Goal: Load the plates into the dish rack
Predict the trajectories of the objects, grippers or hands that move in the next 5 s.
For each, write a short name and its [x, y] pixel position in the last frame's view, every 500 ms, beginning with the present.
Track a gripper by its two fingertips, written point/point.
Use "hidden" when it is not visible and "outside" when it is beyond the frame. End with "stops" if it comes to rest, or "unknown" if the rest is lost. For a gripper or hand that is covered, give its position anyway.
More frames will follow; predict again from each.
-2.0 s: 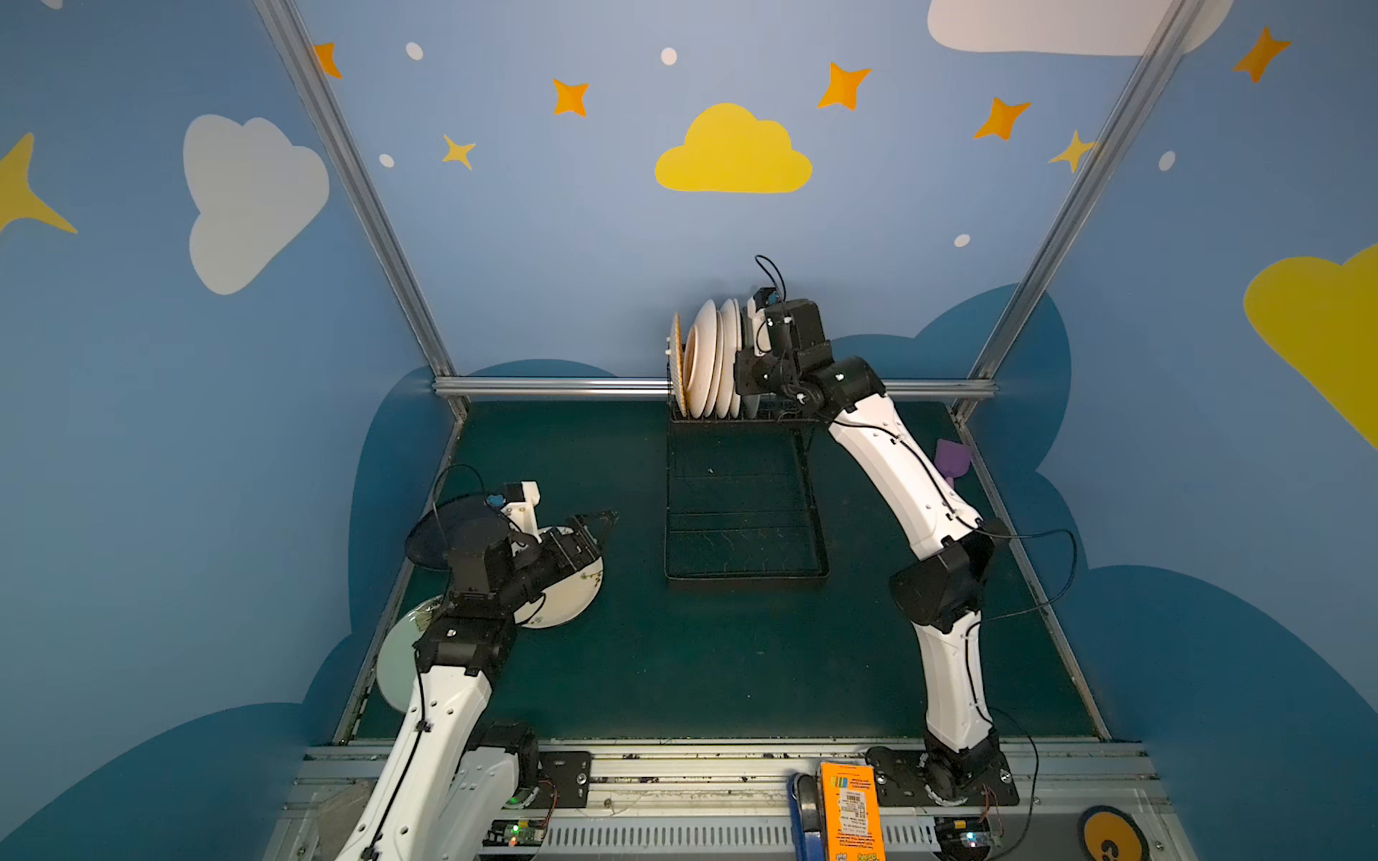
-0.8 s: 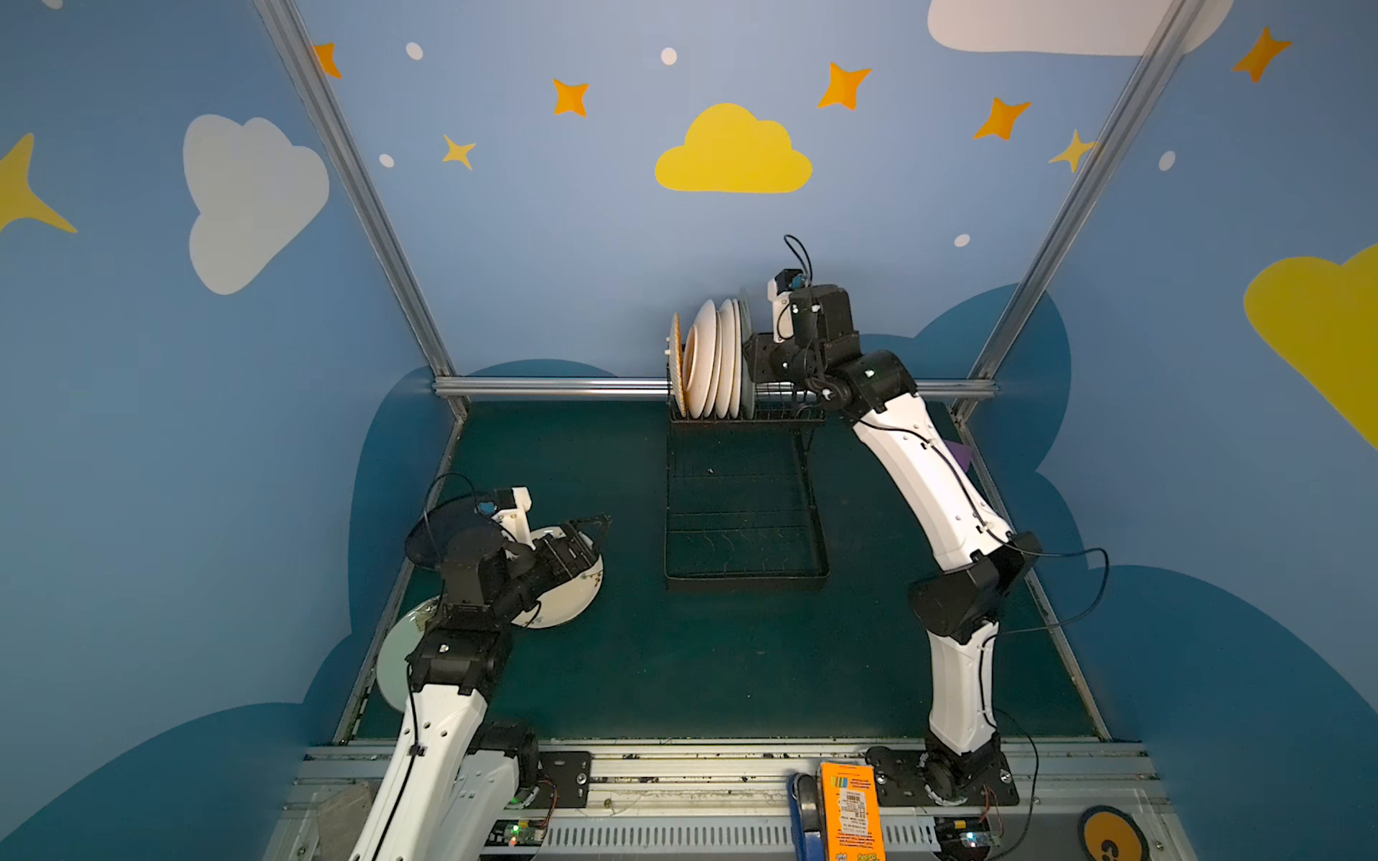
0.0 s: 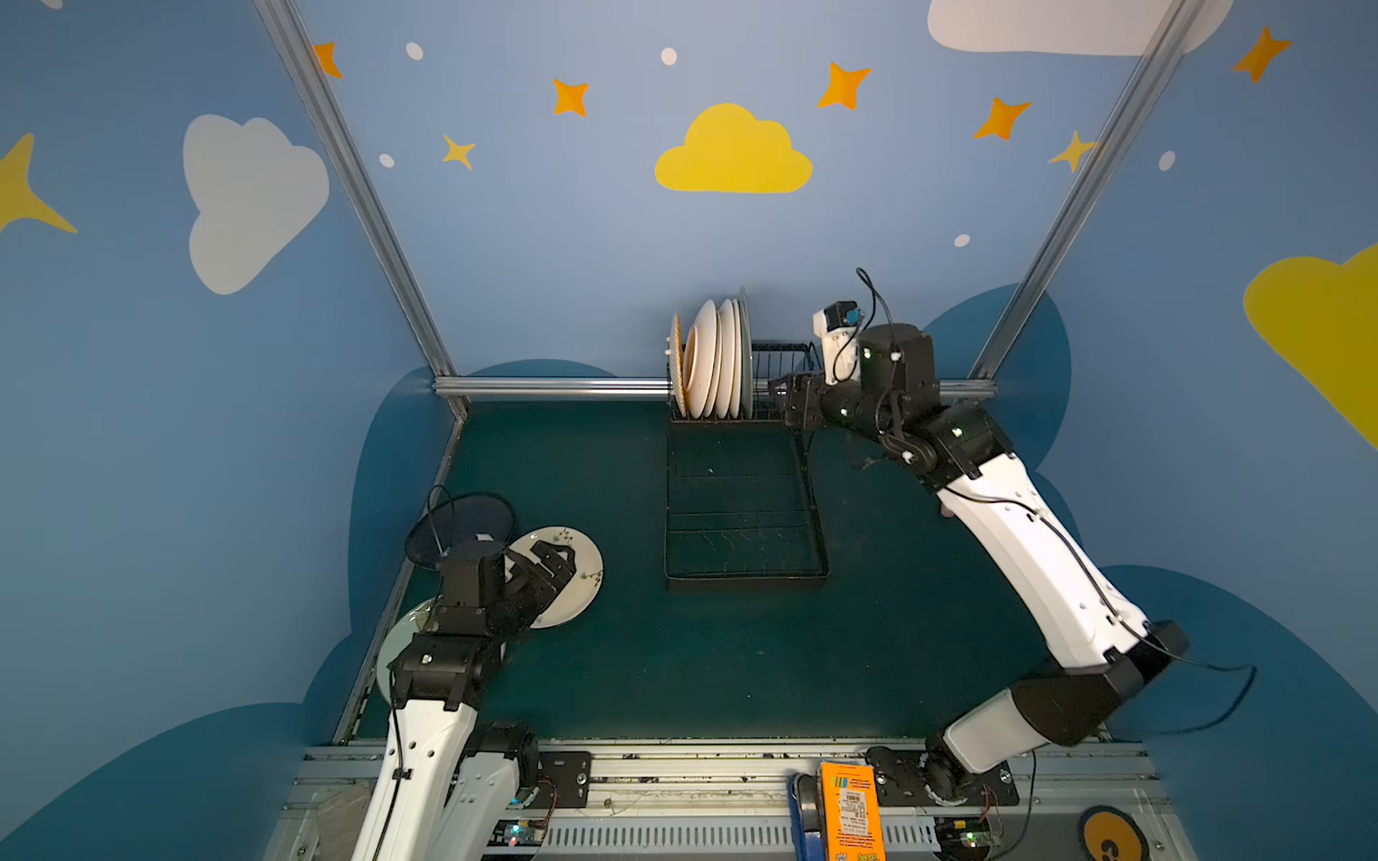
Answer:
cream floral plate: [547, 577] [547, 577] [547, 575] [553, 558] [565, 525] [567, 514] [560, 513] [555, 509] [570, 512] [593, 526] [596, 529]
left gripper: [564, 547]/[577, 555] [558, 590]/[571, 601] [550, 589]/[558, 601] [561, 569]/[559, 584] [572, 543]/[568, 558] [572, 539]/[568, 549] [560, 541]/[558, 551] [549, 541]/[546, 550] [555, 548]/[551, 557] [574, 559]/[569, 568] [577, 562]/[573, 570]
right gripper: [767, 387]/[775, 400] [776, 459]/[782, 477] [768, 493]/[772, 510] [764, 495]/[768, 513] [761, 497]/[765, 514] [765, 504]/[769, 521] [769, 516]/[774, 533] [748, 536]/[751, 556] [697, 578]/[695, 608] [639, 551]/[635, 579] [603, 531]/[607, 555]

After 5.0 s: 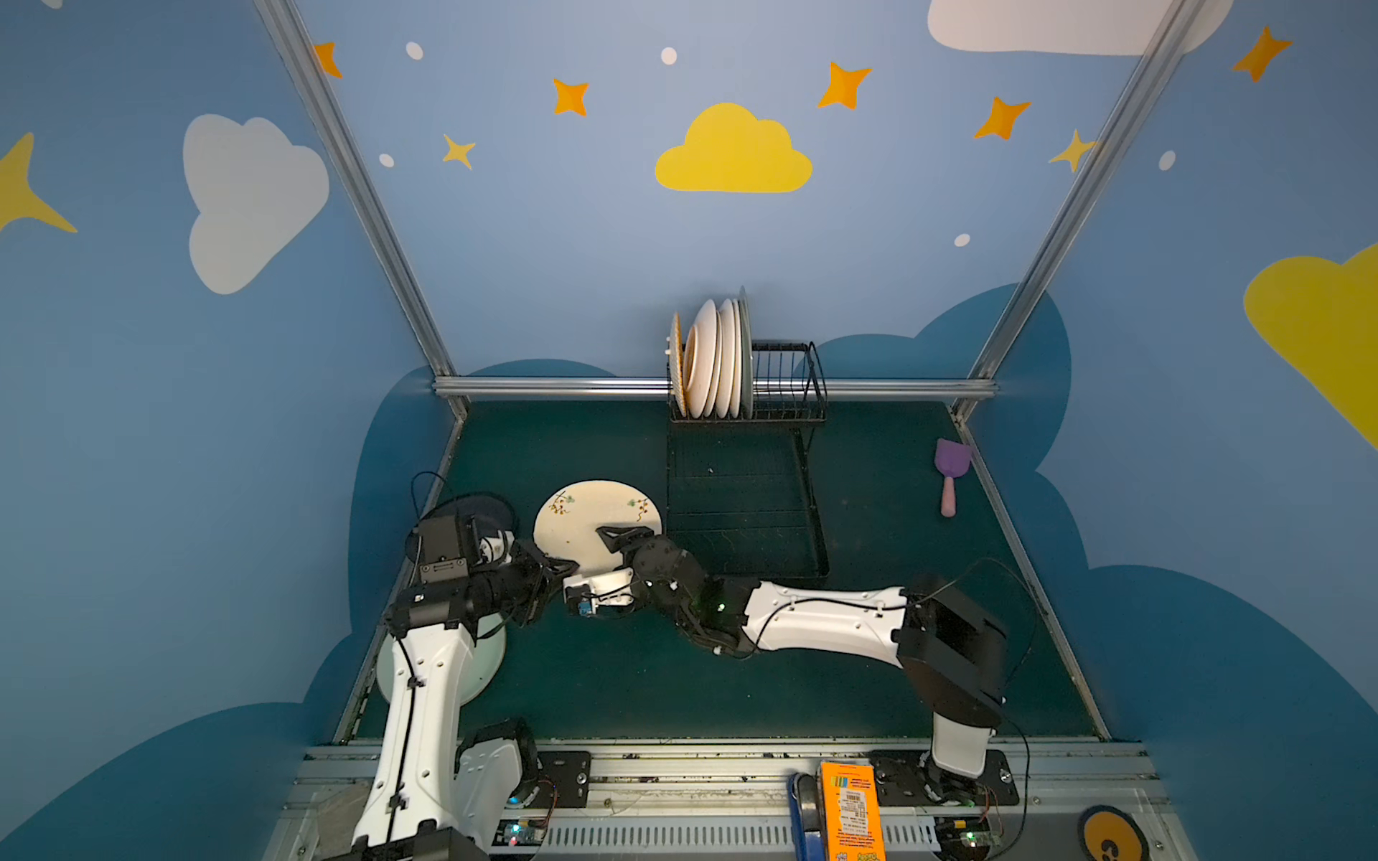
cream floral plate: [596, 530] [590, 523] [590, 523] [614, 489] [653, 454] [749, 370] [828, 325] [800, 342] [788, 343] [779, 353] [773, 359]
left gripper: [577, 562]/[573, 570] [571, 555]/[567, 566] [573, 544]/[568, 566] [558, 513]/[570, 525] [550, 508]/[567, 515] [585, 501]/[598, 507] [645, 516]/[655, 525] stops
right gripper: [601, 530]/[605, 553] [593, 531]/[597, 545] [594, 537]/[598, 547] [609, 506]/[615, 511] [660, 464]/[667, 461] [744, 384]/[754, 378] [818, 327]/[830, 325] [789, 337]/[800, 337] [777, 338]/[788, 338] [768, 347]/[779, 347] [760, 353]/[771, 353]

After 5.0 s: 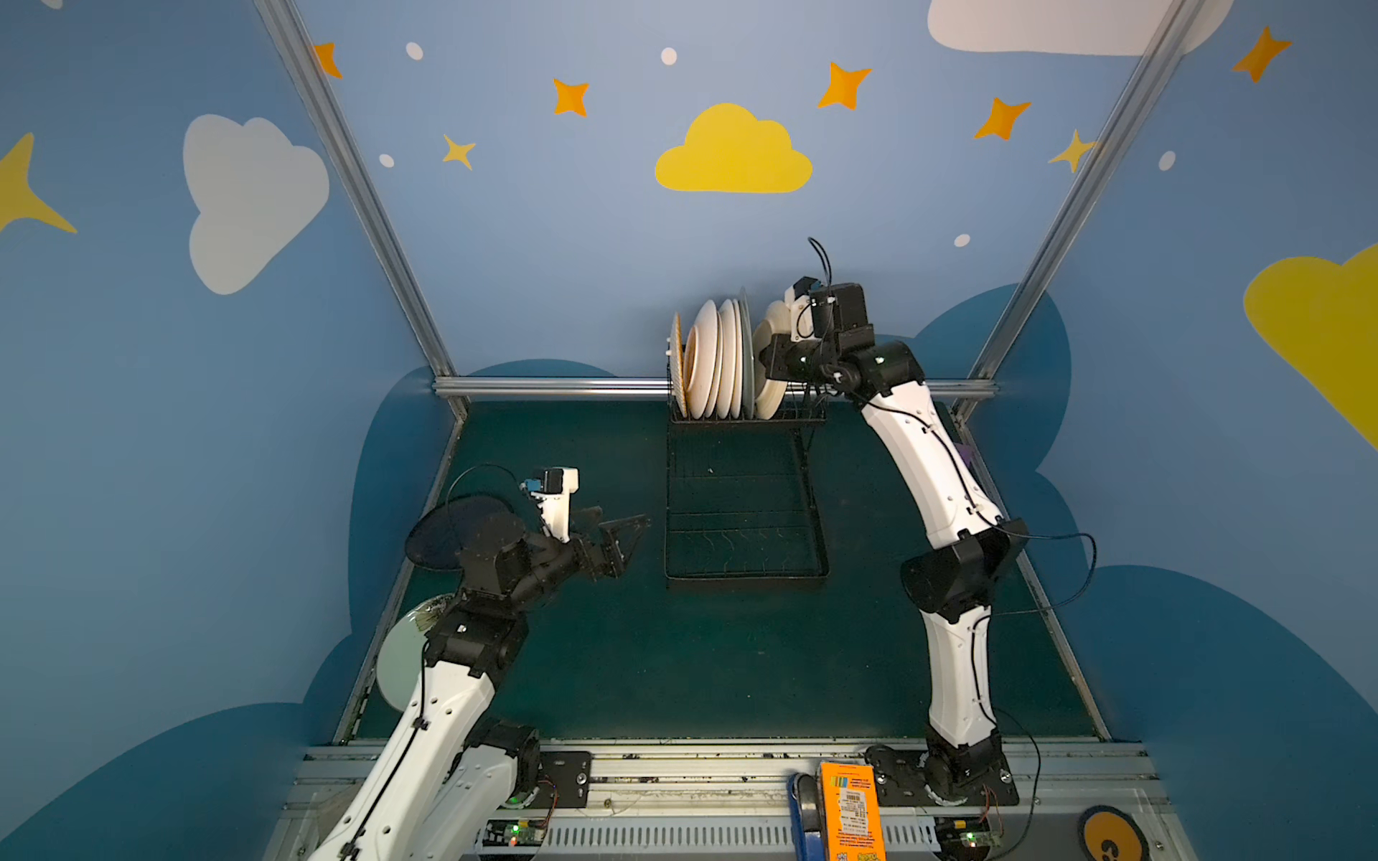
left gripper: [642, 517]/[650, 525] [642, 517]/[650, 525] [641, 517]/[650, 525] [638, 521]/[646, 530] [640, 522]/[648, 530] [640, 524]/[648, 533] [631, 528]/[640, 537] [596, 537]/[604, 547] [521, 550]/[529, 562] [483, 548]/[491, 563] [480, 535]/[485, 553]
right gripper: [760, 353]/[771, 353] [758, 353]/[769, 353] [758, 351]/[769, 351] [755, 348]/[769, 348] [753, 341]/[770, 343] [752, 336]/[769, 338] [762, 338]/[779, 340] [778, 367]/[792, 372] [765, 445]/[774, 458] [751, 489]/[757, 506] [745, 497]/[751, 514]

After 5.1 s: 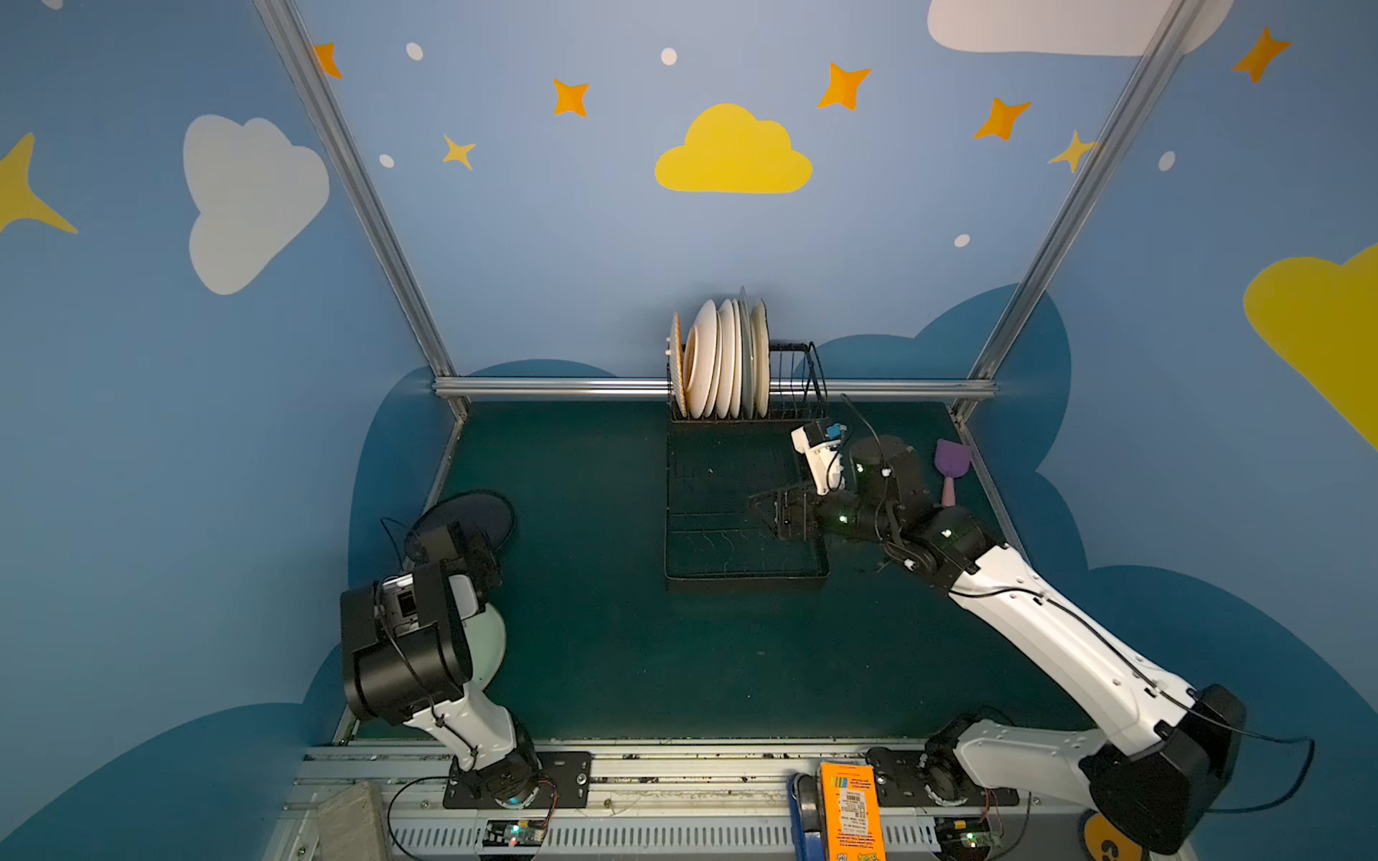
dark blue plate with tan underside: [461, 530] [461, 517] [478, 502] [530, 499] [530, 499] [530, 499] [528, 502] [524, 510] [533, 517] [546, 519] [552, 523]
left gripper: [480, 534]/[485, 551] [482, 530]/[487, 542] [497, 519]/[502, 530] [540, 525]/[540, 536] [540, 525]/[540, 536] [540, 525]/[540, 536] [538, 529]/[538, 540] [530, 540]/[530, 550] [540, 550]/[538, 559] [547, 556]/[545, 565] [549, 561]/[547, 569]
right gripper: [745, 497]/[751, 514] [747, 497]/[754, 514] [749, 499]/[756, 517] [749, 500]/[756, 517] [749, 501]/[756, 518] [749, 503]/[756, 520] [737, 514]/[744, 532] [702, 545]/[711, 566] [654, 535]/[655, 583] [604, 517]/[603, 562] [580, 515]/[582, 542]

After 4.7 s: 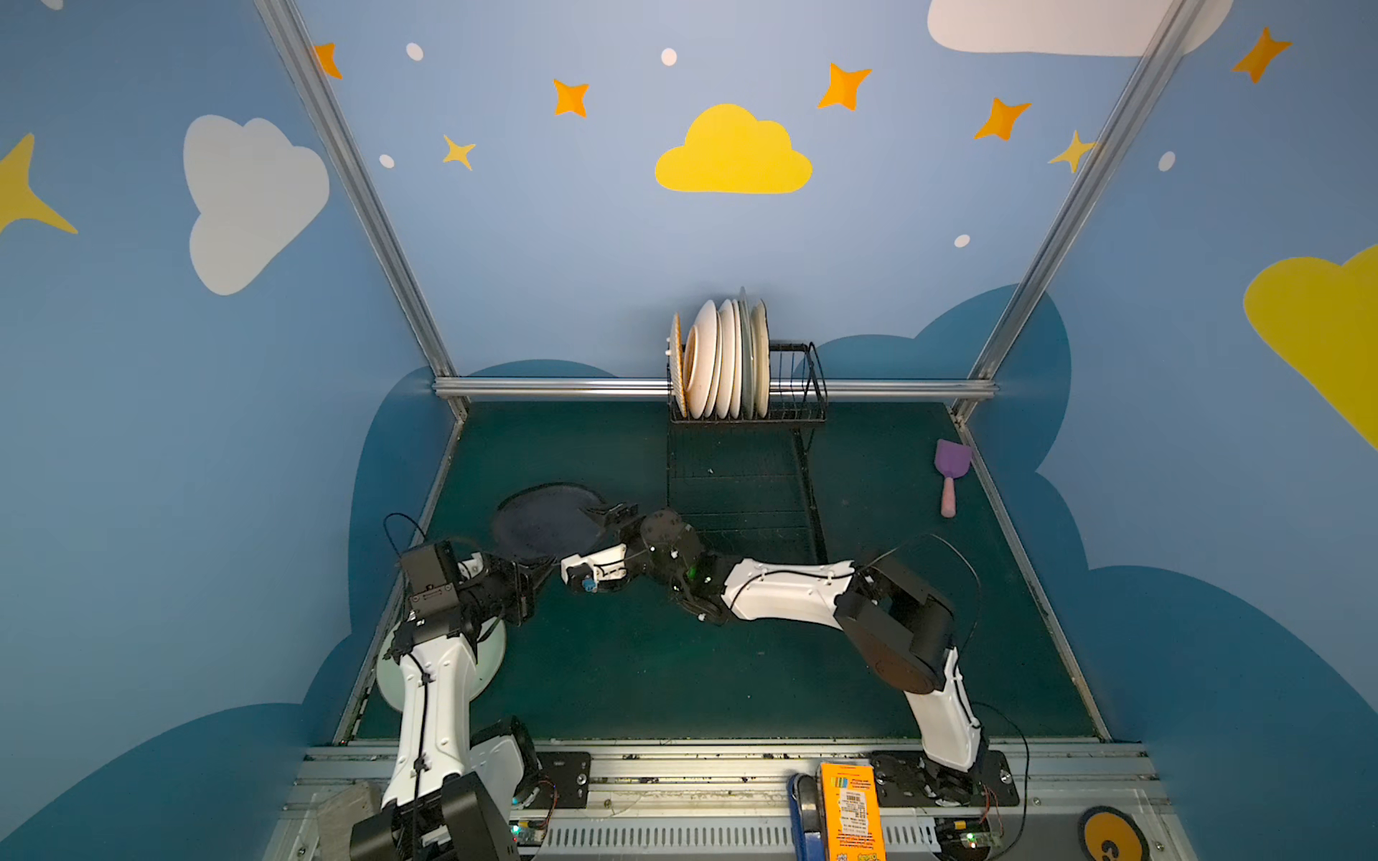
dark blue plate with tan underside: [551, 523] [553, 523] [552, 523] [555, 525] [588, 502] [652, 448] [717, 394] [804, 348] [842, 330] [805, 343] [797, 350]
left gripper: [549, 560]/[547, 568] [549, 561]/[547, 570] [551, 556]/[547, 570] [547, 538]/[547, 564] [497, 469]/[517, 467] [523, 475]/[541, 476] [549, 480]/[565, 485] [601, 496]/[614, 504] [641, 510]/[652, 519] stops
right gripper: [586, 510]/[586, 547] [575, 519]/[579, 538] [569, 525]/[574, 538] [571, 532]/[575, 540] [592, 508]/[599, 512] [654, 458]/[662, 457] [716, 408]/[726, 401] [796, 359]/[806, 353] [828, 335]/[839, 332] [792, 342]/[803, 342] [786, 348]/[797, 348]

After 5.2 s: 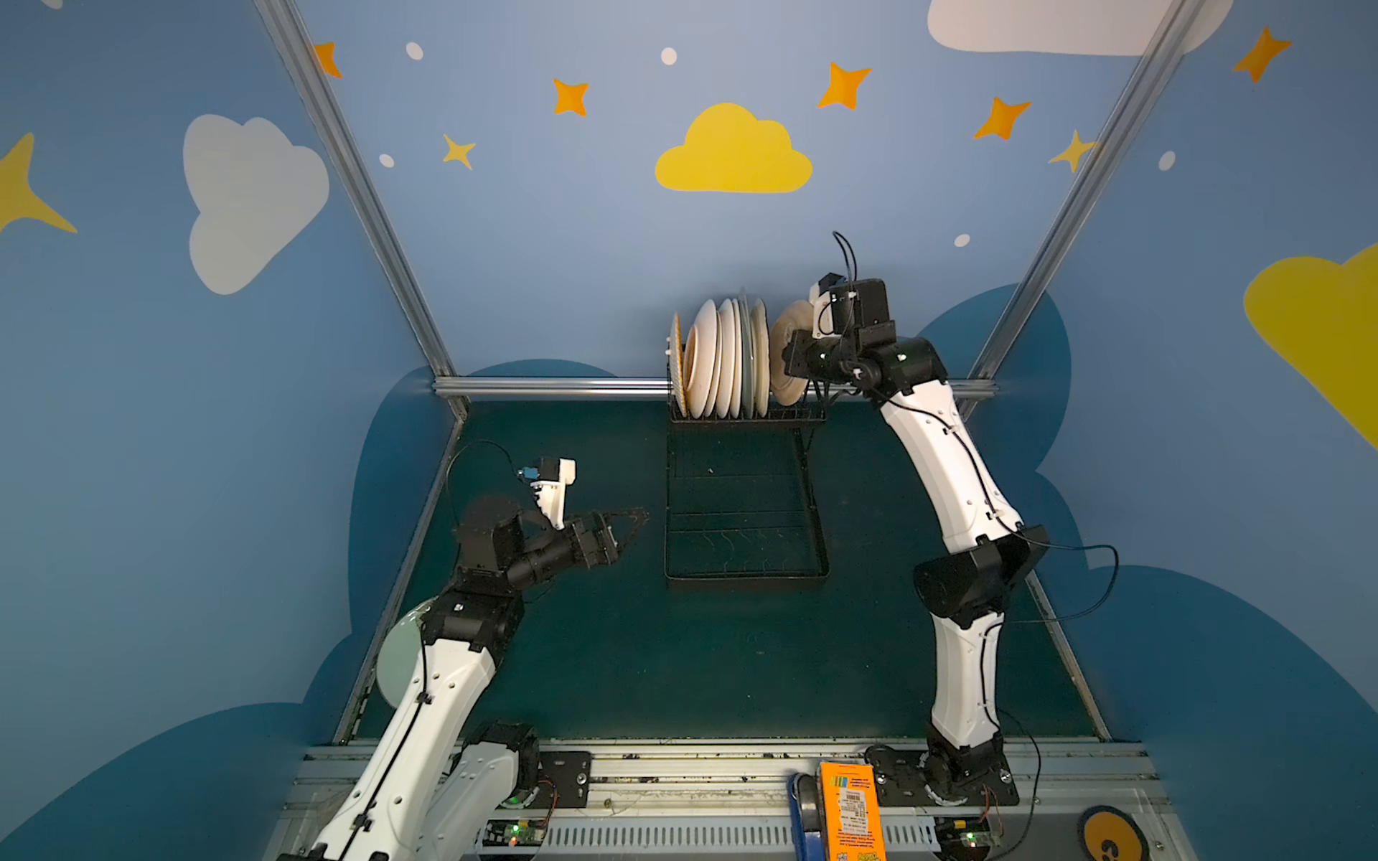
left gripper: [640, 510]/[650, 519] [640, 510]/[650, 519] [640, 510]/[650, 519] [640, 510]/[650, 519] [639, 510]/[650, 519] [637, 510]/[648, 519] [637, 510]/[648, 519] [637, 510]/[648, 519] [631, 521]/[642, 529] [530, 562]/[543, 575] [460, 612]/[480, 618]
right gripper: [784, 351]/[795, 351] [778, 354]/[789, 354] [776, 356]/[787, 356] [774, 358]/[785, 358] [773, 359]/[784, 359] [773, 359]/[786, 359] [770, 343]/[786, 345] [773, 327]/[788, 332] [788, 338]/[803, 342] [795, 405]/[803, 420] [753, 457]/[760, 473]

